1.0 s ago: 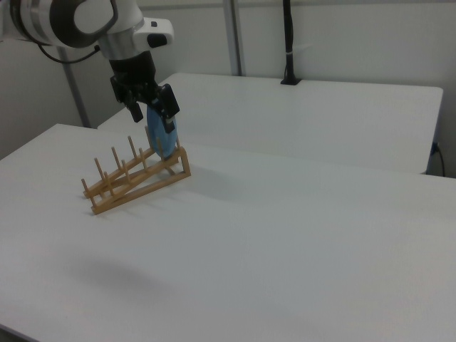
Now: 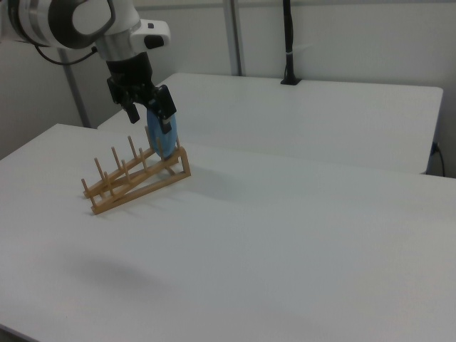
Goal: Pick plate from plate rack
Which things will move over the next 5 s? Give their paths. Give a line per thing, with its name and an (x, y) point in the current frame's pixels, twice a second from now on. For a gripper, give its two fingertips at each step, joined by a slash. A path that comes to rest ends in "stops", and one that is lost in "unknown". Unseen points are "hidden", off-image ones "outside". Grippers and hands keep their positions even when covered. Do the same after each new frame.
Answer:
blue plate: (162, 124) (162, 124) (162, 124) (162, 124) (162, 124) (162, 124) (162, 124) (162, 124) (162, 124) (162, 114) (162, 95)
gripper: (167, 131)/(138, 122) (165, 131)/(136, 123) (167, 136)/(138, 128) (171, 137)/(137, 134) (171, 135)/(134, 135) (176, 98)/(143, 100) (173, 105)/(145, 106) (179, 108)/(155, 108) (181, 111)/(165, 111) (176, 111)/(174, 111) (176, 98)/(174, 98)

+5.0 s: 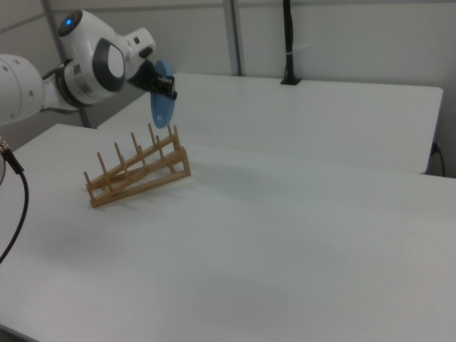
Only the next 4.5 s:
blue plate: (162, 94) (169, 129) (177, 164) (185, 198) (204, 224) (222, 250) stops
gripper: (176, 96)/(174, 96) (180, 97)/(178, 97) (185, 137)/(183, 137) (223, 200)/(220, 199) (253, 250)/(250, 249) (261, 263)/(257, 262) (283, 246)/(253, 235) (238, 165)/(208, 152) (176, 136)/(154, 121) (170, 123)/(146, 115)

